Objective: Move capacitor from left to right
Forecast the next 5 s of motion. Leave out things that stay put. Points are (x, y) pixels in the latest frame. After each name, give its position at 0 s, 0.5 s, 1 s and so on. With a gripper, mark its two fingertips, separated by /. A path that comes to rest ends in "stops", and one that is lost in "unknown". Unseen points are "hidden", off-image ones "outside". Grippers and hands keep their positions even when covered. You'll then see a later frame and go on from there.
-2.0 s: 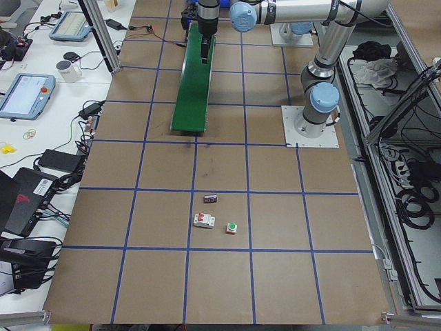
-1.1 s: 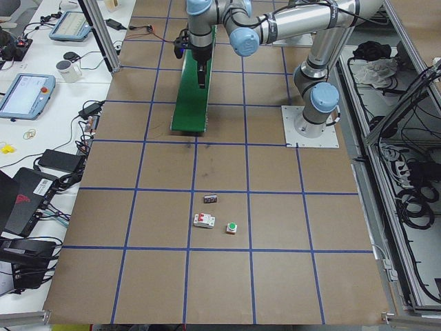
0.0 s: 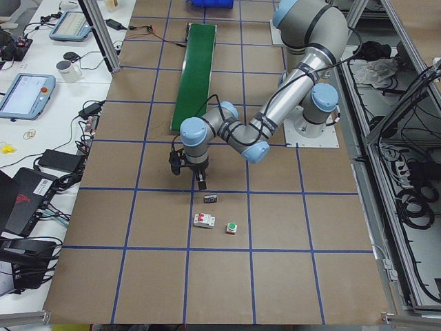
dark cylindrical capacitor: (210, 199) (210, 199) (210, 199) (210, 199) (210, 199) (208, 196) (197, 164) (185, 132) (181, 112) (181, 106) (183, 112)
robot's left gripper: (203, 187)/(199, 168) (211, 201)/(207, 182) (221, 204)/(217, 187) (221, 207)/(217, 190) (219, 207)/(215, 193) (215, 201)/(214, 195) (202, 184)/(202, 177) (187, 135)/(189, 129) (185, 111)/(186, 105) (186, 112)/(188, 107) (188, 118)/(189, 112)

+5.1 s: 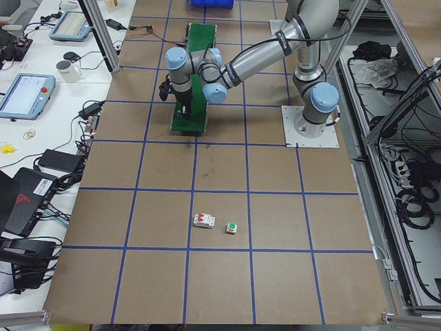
dark cylindrical capacitor: (184, 114) (185, 115) (186, 109) (189, 99) (190, 91) (191, 85) (192, 79) (193, 73) (194, 67) (194, 62) hidden
robot's left gripper: (189, 119)/(190, 114) (190, 119)/(190, 114) (193, 113)/(194, 99) (207, 90)/(207, 76) (209, 84)/(211, 70) (209, 85)/(211, 71) (209, 87)/(211, 73) stops
robot's right gripper: outside outside outside outside (204, 0)/outside (196, 27)/(198, 18) (195, 31)/(198, 22) (194, 33)/(196, 27) (195, 33)/(196, 28) stops

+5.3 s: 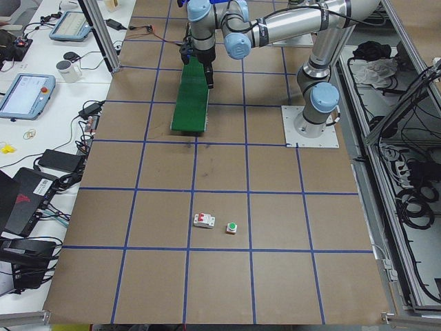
robot's left gripper: (211, 88)/(209, 75) (213, 86)/(211, 71) (214, 81)/(212, 66) (213, 74)/(213, 60) stops
robot's right gripper: (198, 34)/(198, 27) (198, 34)/(198, 28) (197, 34)/(199, 28) (197, 34)/(199, 28) (197, 34)/(199, 28) (198, 34)/(199, 29) (197, 23)/(197, 20) outside outside outside outside

